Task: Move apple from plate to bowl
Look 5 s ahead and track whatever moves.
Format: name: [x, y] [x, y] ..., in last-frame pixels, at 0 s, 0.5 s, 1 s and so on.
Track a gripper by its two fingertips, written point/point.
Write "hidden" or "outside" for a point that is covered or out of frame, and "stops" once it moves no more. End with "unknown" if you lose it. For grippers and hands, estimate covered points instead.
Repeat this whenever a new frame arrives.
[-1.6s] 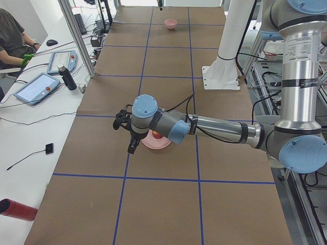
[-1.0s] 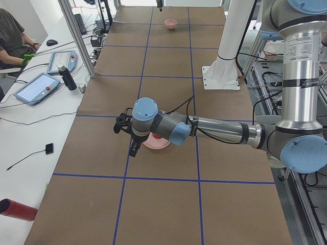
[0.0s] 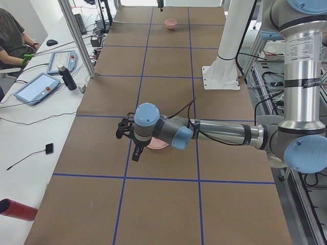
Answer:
small pink bowl: [171, 24] [171, 24] [171, 24] [171, 24] [171, 24] [166, 30] [158, 39] [154, 49] [155, 60] [157, 71] [156, 72]
robot's left gripper: [137, 158]/[143, 141] [137, 156]/[143, 140] [137, 156]/[143, 139] [137, 156]/[142, 139] [137, 156]/[143, 140] [137, 156]/[143, 140] [138, 152]/[143, 136] [139, 151]/[143, 135] [148, 135]/[150, 120] [160, 128]/[160, 114] [165, 127]/[165, 114]
robot's right gripper: [161, 11]/[158, 7] [164, 14]/[161, 10] [167, 18]/[164, 14] [169, 21]/[166, 18] [168, 22]/[168, 21] [165, 20]/[164, 20] [156, 28]/[156, 28] [154, 50]/[154, 49] [158, 62]/[158, 62] [157, 67]/[157, 66] [156, 67]/[156, 67]

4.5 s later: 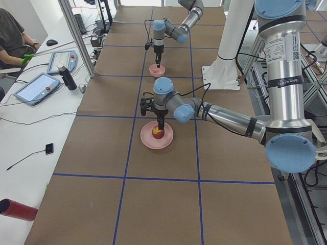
red and yellow apple: [158, 132] [158, 132] [158, 132] [158, 132] [158, 132] [157, 121] [155, 105] [154, 88] [154, 70] [155, 67] [156, 70]
robot's left gripper: [160, 128]/[159, 114] [165, 127]/[165, 114] [166, 134]/[166, 122] [163, 136]/[163, 124] [160, 138]/[159, 126] [159, 138]/[158, 128] [158, 122]/[158, 112] [158, 89]/[156, 81] [156, 70]/[154, 64] [158, 70]/[155, 64] [158, 73]/[156, 67]
robot's right gripper: [157, 66]/[157, 66] [156, 67]/[156, 67] [154, 67]/[155, 65] [152, 65]/[155, 61] [153, 65]/[155, 60] [153, 63]/[156, 59] [156, 49]/[158, 46] [159, 38]/[161, 34] [161, 30]/[161, 26] stops

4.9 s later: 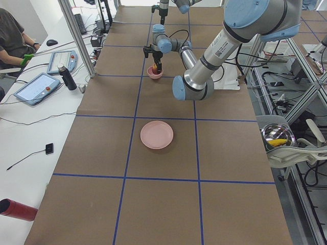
robot's left gripper: [158, 73]/[156, 67] [158, 75]/[156, 68] [157, 75]/[155, 69] [156, 75]/[154, 68] [154, 74]/[152, 65] [163, 85]/[164, 76] [156, 110]/[161, 101] [145, 128]/[152, 116] [137, 145]/[145, 132] [138, 146]/[146, 132] [141, 151]/[148, 136]
robot's right gripper: [160, 30]/[161, 25] [160, 30]/[161, 26] [160, 31]/[161, 26] [161, 31]/[161, 26] [161, 31]/[161, 27] [160, 28]/[161, 24] [157, 16]/[157, 12] [154, 11]/[154, 7] [151, 9]/[151, 5] [152, 10]/[152, 7] [154, 9]/[154, 6]

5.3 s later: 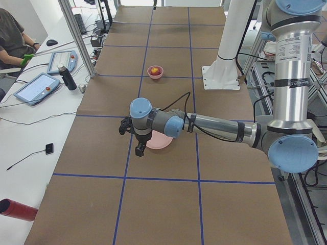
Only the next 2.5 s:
robot's left gripper: [142, 154]/[149, 140] [144, 157]/[149, 142] [142, 160]/[147, 144] [139, 165]/[145, 149] [141, 164]/[146, 148] [139, 158]/[145, 142]

